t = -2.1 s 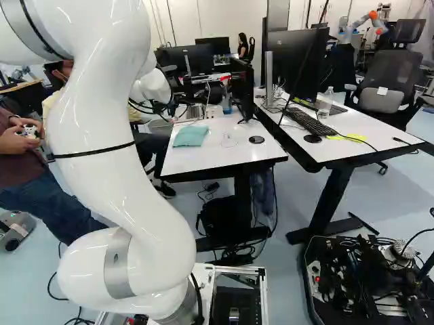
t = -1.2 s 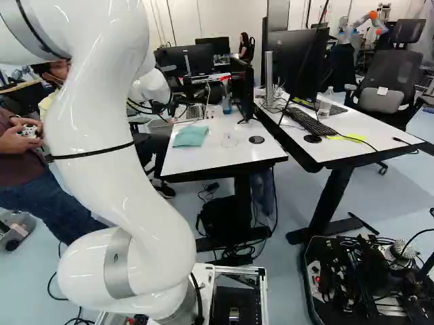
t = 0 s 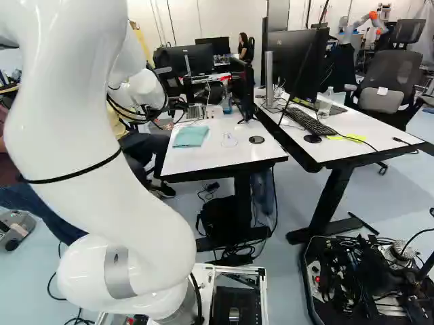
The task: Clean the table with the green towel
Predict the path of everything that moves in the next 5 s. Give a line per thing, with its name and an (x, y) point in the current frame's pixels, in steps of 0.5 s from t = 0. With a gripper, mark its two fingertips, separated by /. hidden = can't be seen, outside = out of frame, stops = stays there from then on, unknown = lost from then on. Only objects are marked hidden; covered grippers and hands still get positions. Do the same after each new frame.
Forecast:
robot's right gripper: (162, 120)/(187, 113) (165, 116)/(189, 111) (170, 113)/(193, 108) (165, 114)/(189, 108) (158, 115)/(181, 109) (163, 114)/(187, 113) (170, 119)/(194, 124) (182, 120)/(203, 131) (200, 120)/(218, 135) (220, 123)/(233, 143) (237, 129)/(246, 154)

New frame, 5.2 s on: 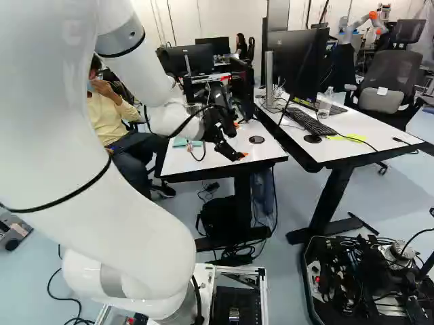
robot's right gripper: (240, 131)/(248, 158) (232, 127)/(244, 152) (212, 123)/(231, 143) (191, 127)/(215, 138) (180, 132)/(204, 137) (178, 142)/(201, 145) (179, 133)/(202, 136) (180, 123)/(203, 126) (182, 120)/(204, 123) (186, 131)/(208, 135) (181, 136)/(203, 138)

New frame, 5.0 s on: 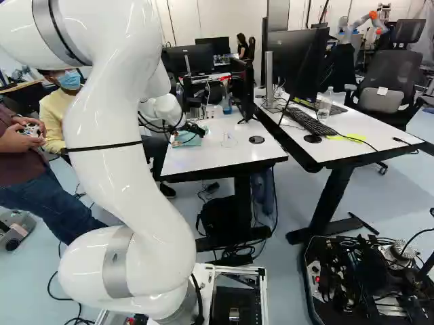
robot's right gripper: (181, 136)/(203, 138) (180, 132)/(202, 134) (181, 123)/(203, 124) (180, 129)/(203, 130) (180, 133)/(202, 135) (178, 128)/(201, 129) (178, 118)/(201, 120) (180, 102)/(202, 104) (180, 98)/(203, 100) (175, 114)/(198, 115) (170, 127)/(194, 128)

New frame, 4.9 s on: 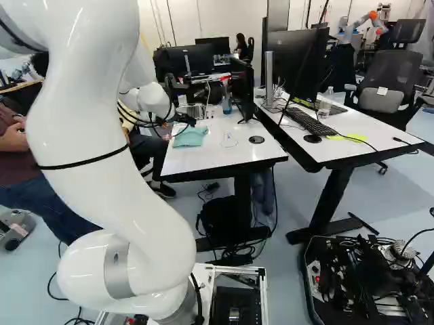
robot's right gripper: (170, 126)/(194, 128) (170, 126)/(194, 127) (177, 110)/(200, 111) (192, 100)/(214, 106) (197, 100)/(219, 107) (181, 97)/(205, 99) (163, 108)/(188, 104) (156, 128)/(180, 121) (152, 133)/(177, 128) (156, 130)/(180, 125) (164, 133)/(189, 128)

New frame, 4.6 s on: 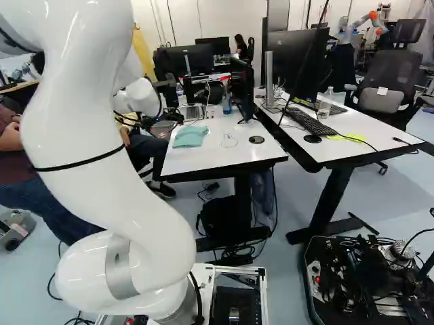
robot's right gripper: (157, 131)/(182, 126) (166, 133)/(191, 129) (178, 134)/(202, 127) (190, 131)/(212, 119) (187, 129)/(209, 117) (179, 134)/(202, 121) (169, 130)/(191, 115) (161, 122)/(184, 107) (170, 116)/(195, 107) (179, 118)/(205, 115) (175, 114)/(202, 110)

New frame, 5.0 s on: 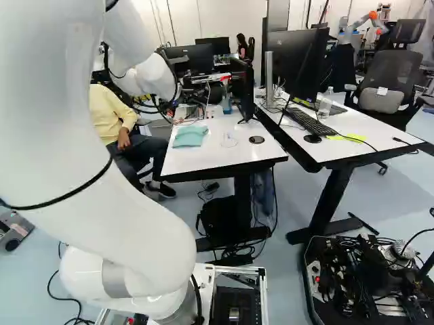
robot's right gripper: (175, 114)/(202, 110) (163, 104)/(190, 100) (166, 107)/(194, 109) (171, 115)/(197, 121) (173, 118)/(198, 120) (178, 127)/(202, 125) (180, 117)/(202, 111) (180, 113)/(202, 106) (184, 130)/(206, 125) (180, 141)/(205, 139) (170, 147)/(196, 147)

